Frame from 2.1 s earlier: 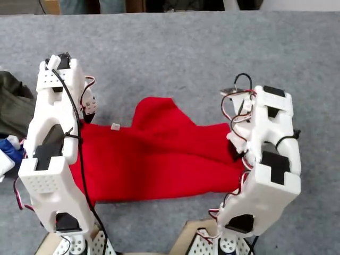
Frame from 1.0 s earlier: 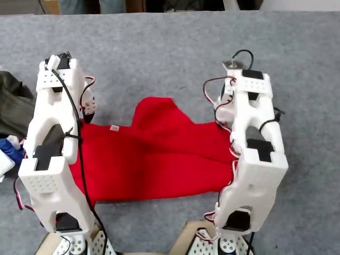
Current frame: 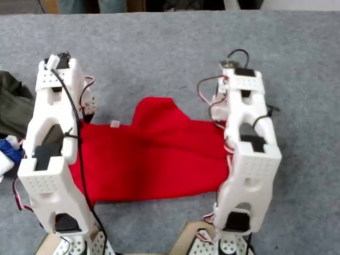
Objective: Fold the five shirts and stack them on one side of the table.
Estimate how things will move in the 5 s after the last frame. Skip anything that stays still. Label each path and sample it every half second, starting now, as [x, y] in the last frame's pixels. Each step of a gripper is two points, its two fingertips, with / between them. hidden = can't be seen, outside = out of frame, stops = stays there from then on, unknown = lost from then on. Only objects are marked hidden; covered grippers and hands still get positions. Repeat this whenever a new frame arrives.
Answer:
red shirt: [157, 156] [157, 150] [170, 99] [194, 105] [200, 115] [174, 96] [175, 117] [174, 130] [174, 135] stops
left gripper: [85, 125]/[81, 126] [83, 113]/[79, 114] [77, 62]/[73, 63] [44, 81]/[39, 83] [58, 77]/[54, 79] [90, 40]/[86, 42] [95, 77]/[91, 78] [101, 125]/[97, 126] [100, 152]/[96, 153] [100, 154]/[96, 155] [99, 155]/[93, 156]
right gripper: [222, 125]/[226, 125] [226, 110]/[230, 110] [272, 39]/[280, 40] [318, 29]/[323, 28] [303, 8]/[309, 7] [237, 3]/[243, 2] [233, 48]/[237, 47] [242, 95]/[246, 94] [246, 142]/[251, 141] [249, 151]/[253, 149] [248, 155]/[253, 152]

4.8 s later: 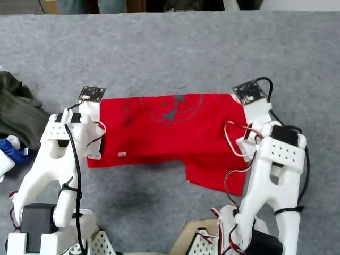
left gripper: [100, 156]/[96, 157] [96, 154]/[88, 154] [91, 151]/[79, 151] [93, 140]/[83, 140] [98, 126]/[93, 126] [99, 117]/[95, 117] stops
right gripper: [249, 155]/[253, 152] [248, 155]/[253, 152] [247, 155]/[254, 152] [236, 152]/[245, 148] [222, 150]/[233, 145] [221, 161]/[231, 156] [216, 164]/[227, 158] [211, 166]/[223, 159] [214, 171]/[226, 162] [216, 176]/[228, 166] [213, 182]/[224, 172]

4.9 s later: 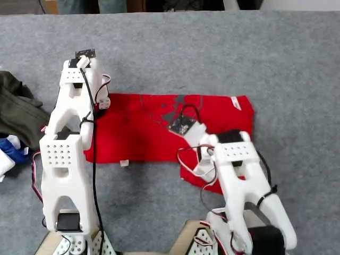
red shirt: [173, 135] [173, 135] [173, 135] [172, 134] [171, 130] [171, 130] [171, 130] [171, 130] [169, 127] stops
right gripper: [212, 181]/[224, 171] [217, 188]/[223, 175] [218, 194]/[222, 184] [217, 180]/[219, 175] [214, 155]/[216, 150] [214, 138]/[216, 133] [216, 141]/[218, 131] [218, 177]/[220, 165] [211, 162]/[213, 153] [210, 139]/[215, 131] [209, 134]/[216, 126]

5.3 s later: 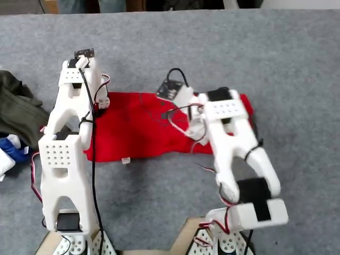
red shirt: [167, 125] [167, 125] [167, 125] [167, 125] [167, 125] [167, 125] [166, 125] [168, 124] [177, 124] [187, 123] [193, 123]
left gripper: [99, 116]/[95, 116] [99, 116]/[95, 116] [100, 107]/[93, 107] [101, 99]/[91, 100] [90, 99]/[78, 100] [89, 109]/[70, 110] [98, 136]/[81, 136] [112, 135]/[102, 135] [147, 131]/[140, 130] [183, 126]/[178, 125] [191, 117]/[186, 115]
right gripper: [207, 145]/[214, 137] [195, 132]/[203, 126] [213, 131]/[222, 126] [233, 126]/[241, 122] [230, 131]/[239, 127] [247, 100]/[256, 96] [250, 94]/[259, 89] [250, 94]/[259, 89] outside outside outside

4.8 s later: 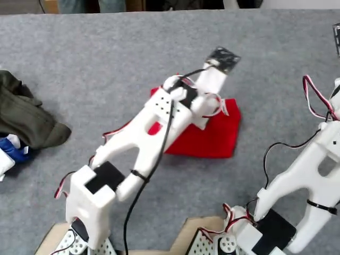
left gripper: [205, 124]/[200, 122] [170, 107]/[164, 106] [135, 90]/[127, 90] [101, 74]/[90, 74] [100, 103]/[91, 103] [109, 117]/[100, 116] [129, 109]/[119, 108] [147, 105]/[137, 105] [160, 105]/[155, 104] [164, 103]/[160, 102] [166, 100]/[162, 99]
right gripper: outside outside outside [194, 116]/[205, 110] [221, 99]/[232, 97] [231, 90]/[242, 90] [235, 96]/[246, 95] [244, 102]/[254, 102] [239, 105]/[247, 105] [235, 119]/[243, 118] [231, 136]/[238, 135]

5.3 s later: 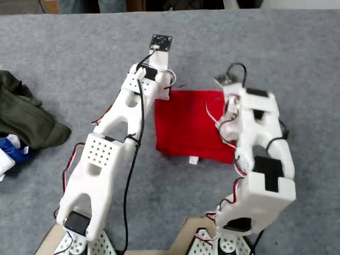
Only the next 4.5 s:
left gripper: [167, 98]/[163, 98] [167, 96]/[161, 95] [164, 94]/[156, 92] [158, 100]/[149, 98] [144, 102]/[134, 100] [134, 115]/[125, 113] [130, 136]/[122, 135] [126, 158]/[118, 157] [124, 157]/[116, 155] [124, 157]/[116, 155]
right gripper: [229, 146]/[236, 145] [239, 143]/[247, 141] [240, 139]/[247, 138] [224, 148]/[231, 150] [215, 145]/[222, 149] [215, 144]/[221, 148] [215, 145]/[222, 149] [216, 146]/[222, 150] [214, 145]/[221, 149] [213, 149]/[219, 153]

